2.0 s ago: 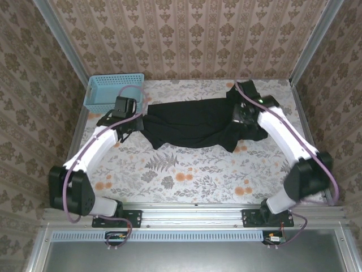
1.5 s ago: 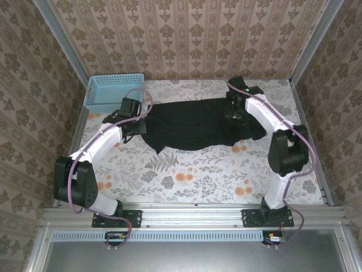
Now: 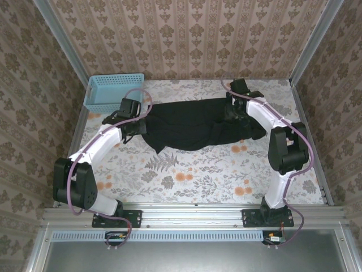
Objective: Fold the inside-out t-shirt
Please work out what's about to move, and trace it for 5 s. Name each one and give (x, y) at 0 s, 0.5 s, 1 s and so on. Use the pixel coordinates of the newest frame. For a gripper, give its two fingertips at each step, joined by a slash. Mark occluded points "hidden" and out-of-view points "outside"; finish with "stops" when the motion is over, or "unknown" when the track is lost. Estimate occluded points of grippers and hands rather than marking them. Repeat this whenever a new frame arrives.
black t-shirt: (206, 121) (206, 121) (205, 120) (209, 117) (208, 123) (209, 124) (208, 124) (212, 129) (216, 134) (214, 126) (208, 109)
robot's left gripper: (140, 127)/(140, 127) (140, 127)/(140, 127) (136, 129)/(136, 129) (128, 133)/(128, 133) (131, 135)/(131, 134) (131, 136)/(132, 136) (133, 137)/(133, 136) (118, 98)/(118, 98) (129, 93)/(129, 93) (123, 53)/(123, 53) (113, 58)/(114, 58)
robot's right gripper: (229, 115)/(240, 115) (226, 124)/(232, 124) (239, 113)/(240, 113) (284, 95)/(284, 95) (266, 129)/(267, 129) (258, 120)/(259, 120) (268, 124)/(268, 125) (332, 73)/(332, 73) (308, 58)/(308, 59) (287, 25)/(288, 25) (295, 30)/(296, 30)

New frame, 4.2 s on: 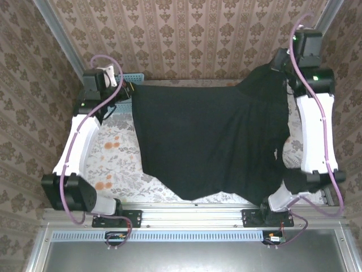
black t-shirt: (217, 136) (211, 119) (205, 103) (204, 116) (203, 129) (204, 129) (204, 126) stops
robot's left gripper: (130, 86)/(130, 86) (108, 33)/(109, 33) (132, 93)/(132, 93) (141, 156)/(141, 156) (138, 174)/(138, 174) (138, 151)/(138, 151) (136, 136)/(138, 135) (141, 140)/(150, 138) (147, 153)/(155, 151) (141, 155)/(149, 151) (143, 150)/(152, 147)
robot's right gripper: (286, 56)/(286, 56) (297, 11)/(297, 11) (278, 75)/(279, 76) (273, 148)/(274, 148) (278, 161)/(278, 162) (267, 128)/(268, 128) (254, 102)/(258, 104) (256, 121)/(269, 127) (258, 134)/(267, 139) (269, 142)/(271, 144) (251, 134)/(258, 140)

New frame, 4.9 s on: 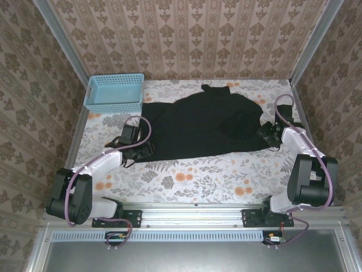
black t-shirt: (204, 126) (205, 126) (205, 131) (206, 138) (207, 143) (208, 145) stops
robot's left gripper: (142, 151)/(151, 148) (139, 152)/(148, 149) (150, 138)/(160, 136) (160, 145)/(169, 143) (159, 164)/(170, 162) (146, 119)/(156, 117) (147, 121)/(157, 121) (150, 122)/(156, 122) (153, 124)/(155, 123) (148, 122)/(155, 122) (147, 119)/(155, 118)
robot's right gripper: (260, 133)/(267, 139) (255, 139)/(262, 147) (246, 125)/(258, 133) (228, 136)/(241, 143) (241, 157)/(254, 167) (235, 112)/(249, 119) (232, 114)/(245, 120) (245, 121)/(256, 131) (250, 125)/(262, 135) (238, 102)/(250, 107) (234, 107)/(243, 110)

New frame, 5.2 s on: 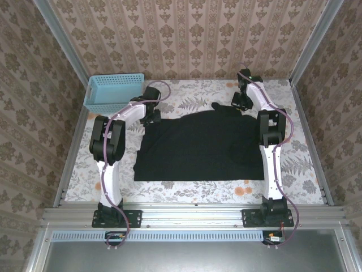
black t-shirt: (207, 147) (208, 146) (209, 146) (208, 145) (210, 140) (210, 140) (208, 144) (207, 153) stops
robot's left gripper: (147, 120)/(156, 120) (146, 121)/(157, 121) (152, 121)/(156, 120) (155, 118)/(155, 118) (153, 105)/(153, 105) (151, 109)/(151, 109) (149, 118)/(149, 118) (146, 140)/(148, 140) (139, 135)/(149, 133) (150, 138)/(150, 138) (143, 136)/(143, 136)
robot's right gripper: (240, 109)/(240, 109) (250, 112)/(251, 112) (259, 110)/(260, 110) (262, 102)/(262, 103) (255, 81)/(256, 81) (257, 81)/(257, 81) (263, 110)/(263, 110) (265, 152)/(265, 152) (258, 148)/(266, 154) (244, 147)/(256, 153) (239, 143)/(252, 148)

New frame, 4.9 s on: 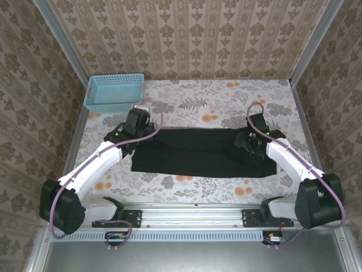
black t-shirt: (205, 152) (205, 154) (206, 155) (206, 155) (204, 151) (202, 148) stops
robot's left gripper: (146, 126)/(146, 126) (136, 152)/(143, 152) (135, 132)/(147, 130) (141, 137)/(148, 136) (143, 129)/(143, 129) (137, 123)/(140, 122) (133, 130)/(143, 127) (135, 142)/(143, 139) (137, 142)/(141, 140) (139, 141)/(139, 141) (134, 123)/(134, 122)
robot's right gripper: (239, 142)/(252, 148) (239, 141)/(254, 147) (249, 129)/(263, 136) (248, 132)/(259, 138) (256, 131)/(257, 132) (262, 125)/(263, 126) (254, 127)/(264, 132) (245, 132)/(259, 138) (231, 136)/(243, 138) (240, 132)/(240, 132) (237, 139)/(237, 139)

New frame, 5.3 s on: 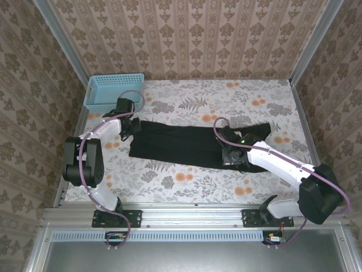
black t-shirt: (201, 147) (201, 147) (201, 147) (201, 146) (201, 146) (201, 146) (196, 144) (196, 145) (196, 147) (205, 150) (213, 149)
robot's left gripper: (134, 130)/(135, 130) (131, 125)/(134, 125) (134, 128)/(143, 126) (138, 133)/(146, 131) (132, 132)/(143, 128) (137, 144)/(147, 141) (136, 143)/(146, 139) (134, 145)/(144, 141) (134, 147)/(144, 143) (136, 147)/(147, 143) (141, 152)/(150, 151)
robot's right gripper: (233, 157)/(233, 157) (231, 157)/(237, 157) (240, 139)/(254, 143) (248, 136)/(258, 144) (251, 130)/(264, 140) (253, 143)/(271, 153) (246, 143)/(260, 149) (251, 145)/(251, 145) (255, 145)/(256, 146) (264, 144)/(265, 144) (270, 137)/(270, 138)

